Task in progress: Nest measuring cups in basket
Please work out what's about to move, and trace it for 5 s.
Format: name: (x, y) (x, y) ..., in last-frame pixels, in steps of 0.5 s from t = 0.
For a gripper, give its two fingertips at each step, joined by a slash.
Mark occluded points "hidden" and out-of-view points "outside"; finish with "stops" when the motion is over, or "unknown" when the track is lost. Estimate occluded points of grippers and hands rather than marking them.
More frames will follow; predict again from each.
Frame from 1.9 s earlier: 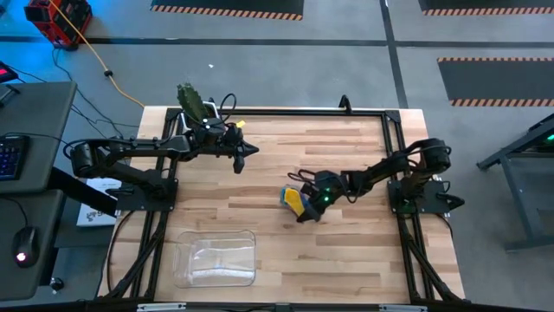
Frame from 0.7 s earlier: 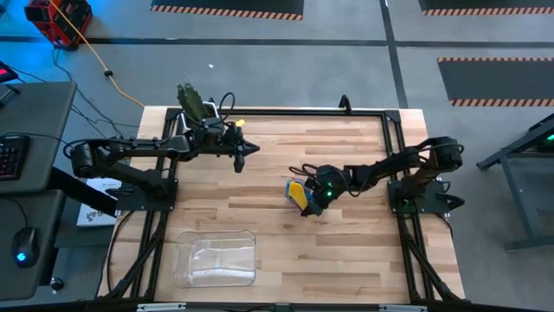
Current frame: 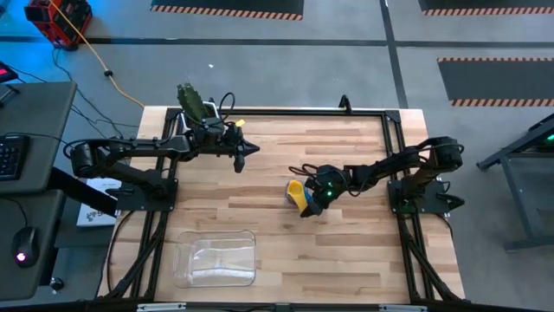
robot's left gripper: (260, 149)/(260, 149) (260, 149)/(260, 149) (260, 149)/(260, 149) (260, 149)/(260, 149) (260, 149)/(260, 149) (260, 149)/(260, 149) (260, 149)/(260, 149) (260, 149)/(260, 149) (260, 149)/(260, 149) (260, 149)/(260, 149) (271, 160)/(271, 160)
robot's right gripper: (301, 217)/(303, 214) (304, 218)/(307, 216) (307, 215)/(310, 212) (309, 216)/(312, 212) (311, 208)/(314, 204) (313, 207)/(315, 204) (316, 205)/(319, 202) (316, 201)/(319, 198) (315, 198)/(318, 195) (315, 189)/(319, 186) (316, 165)/(326, 159)

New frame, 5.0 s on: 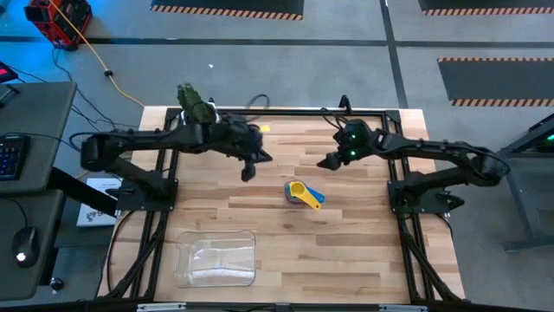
robot's left gripper: (271, 160)/(271, 160) (304, 194)/(304, 194) (302, 215)/(302, 215) (307, 217)/(307, 217) (313, 213)/(313, 213) (314, 211)/(314, 211) (314, 207)/(314, 207) (314, 205)/(314, 205) (315, 208)/(315, 208) (315, 207)/(315, 207) (303, 203)/(303, 203)
robot's right gripper: (316, 165)/(326, 159) (334, 165)/(349, 158) (335, 173)/(347, 165) (345, 189)/(345, 189) (333, 179)/(333, 179) (325, 187)/(325, 187) (316, 193)/(316, 193) (316, 196)/(316, 196) (318, 197)/(318, 197) (318, 199)/(318, 199) (321, 199)/(321, 199)

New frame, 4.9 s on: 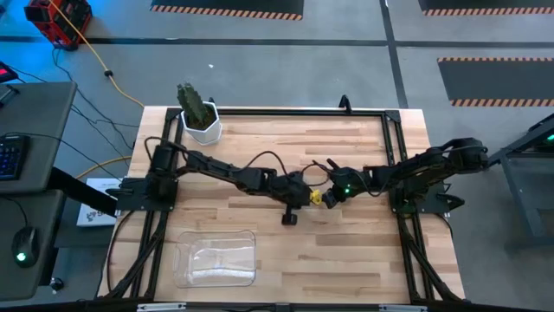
robot's left gripper: (309, 205)/(309, 205) (291, 185)/(291, 185) (285, 173)/(285, 173) (267, 144)/(267, 144) (255, 143)/(255, 143) stops
robot's right gripper: (320, 200)/(320, 200) (326, 197)/(326, 197) (325, 194)/(325, 194) (324, 186)/(325, 186) (312, 184)/(315, 181) (318, 180)/(324, 172) (316, 176)/(324, 168) (317, 191)/(322, 185) (315, 197)/(319, 190) (312, 206)/(315, 200) (311, 207)/(312, 204)

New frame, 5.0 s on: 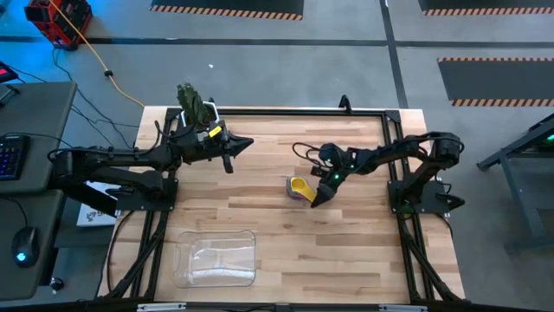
yellow measuring cup: (303, 189) (303, 190) (304, 190) (303, 191) (298, 191) (283, 194) (246, 222) (224, 244) (231, 250) (254, 252) (267, 256)
blue measuring cup: (301, 189) (302, 190) (302, 190) (301, 191) (298, 192) (283, 195) (245, 223) (223, 244) (230, 251) (253, 252) (266, 256)
nested gray and pink measuring cups: (299, 190) (300, 190) (300, 191) (300, 191) (298, 191) (282, 194) (245, 220) (224, 241) (231, 247) (253, 248) (265, 252)
clear plastic basket: (215, 258) (215, 258) (215, 258) (215, 258) (215, 258) (215, 258) (215, 258) (218, 255) (227, 249) (244, 244) (255, 244)
robot's left gripper: (254, 141)/(254, 141) (254, 141)/(254, 141) (254, 140)/(254, 140) (254, 140)/(254, 140) (254, 140)/(254, 140) (247, 132)/(247, 132) (192, 116)/(192, 116) (181, 121)/(181, 121) (181, 122)/(181, 122) (182, 122)/(182, 122) (185, 122)/(185, 122)
robot's right gripper: (311, 207)/(312, 204) (311, 209)/(312, 205) (309, 213)/(311, 207) (307, 212)/(310, 208) (307, 211)/(307, 210) (290, 213)/(290, 212) (265, 241)/(264, 239) (224, 266)/(224, 264) (245, 272)/(245, 270) (276, 262)/(275, 259) (291, 263)/(290, 261)

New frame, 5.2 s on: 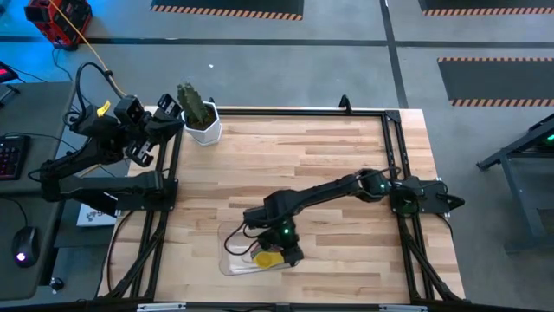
yellow measuring cup: (270, 258) (269, 236) (266, 236) (263, 242) (260, 248) (262, 241) (263, 235) stops
blue measuring cup: (269, 258) (268, 236) (266, 236) (262, 242) (259, 248) (261, 241) (262, 235) stops
nested gray and pink measuring cups: (267, 255) (268, 233) (266, 233) (262, 239) (259, 244) (260, 240) (261, 236) stops
clear plastic basket: (257, 245) (269, 244) (271, 242) (271, 241) (272, 239) (271, 239) (271, 238) stops
robot's left gripper: (185, 122)/(185, 122) (188, 120)/(188, 120) (204, 121)/(204, 121) (204, 122)/(204, 122) (204, 122)/(204, 122) (204, 122)/(204, 122) (204, 122)/(204, 122) (204, 122)/(204, 122) (204, 123)/(204, 123) (205, 123)/(205, 123) (209, 124)/(209, 124)
robot's right gripper: (293, 265)/(292, 263) (292, 254)/(292, 252) (272, 264)/(271, 262) (279, 259)/(279, 257) (279, 262)/(279, 258) (277, 259)/(278, 254) (276, 258)/(279, 249) (282, 256)/(286, 247) (288, 248)/(289, 237) (294, 236)/(291, 222) (308, 214)/(309, 209)

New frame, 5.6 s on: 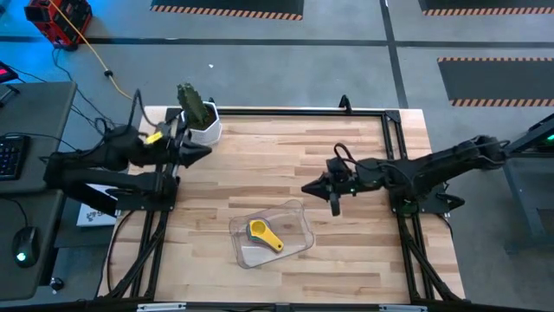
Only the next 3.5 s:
robot's left gripper: (212, 150)/(212, 150) (202, 162)/(202, 162) (200, 168)/(200, 168) (214, 174)/(214, 174) stops
robot's right gripper: (302, 190)/(302, 189) (300, 188)/(300, 188) (300, 190)/(300, 190) (301, 196)/(301, 196) (330, 190)/(330, 190) (335, 176)/(335, 176) (343, 190)/(343, 190) (349, 178)/(349, 178)

